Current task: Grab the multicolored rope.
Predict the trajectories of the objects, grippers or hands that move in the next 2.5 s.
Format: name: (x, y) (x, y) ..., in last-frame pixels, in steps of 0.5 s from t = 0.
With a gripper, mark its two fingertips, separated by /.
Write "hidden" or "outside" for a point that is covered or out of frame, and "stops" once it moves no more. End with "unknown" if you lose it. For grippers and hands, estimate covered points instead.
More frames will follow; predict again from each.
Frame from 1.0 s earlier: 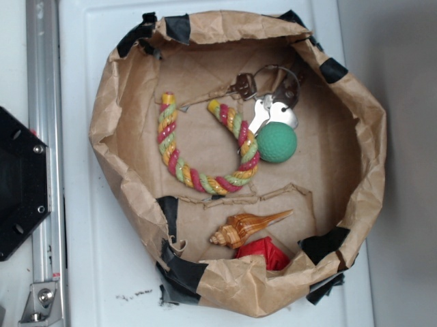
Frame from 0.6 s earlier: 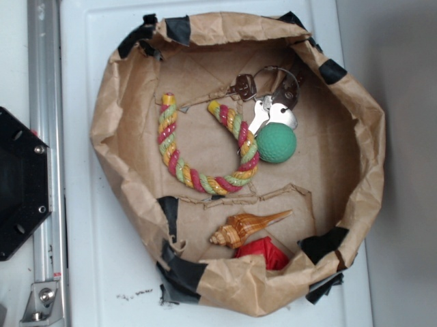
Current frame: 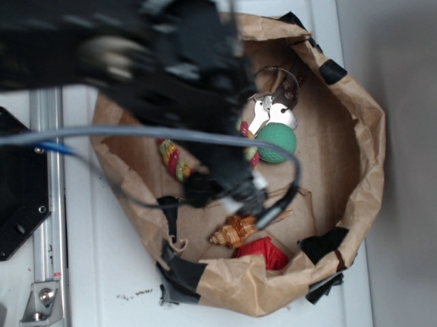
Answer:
multicolored rope: (208, 145) (208, 145) (207, 145) (204, 146) (203, 132) (203, 115)
robot gripper: (247, 191)/(236, 92) (280, 180)/(299, 84) (270, 170)/(287, 109) (258, 162)/(266, 127) (251, 152)/(251, 128) (246, 141)/(236, 123)

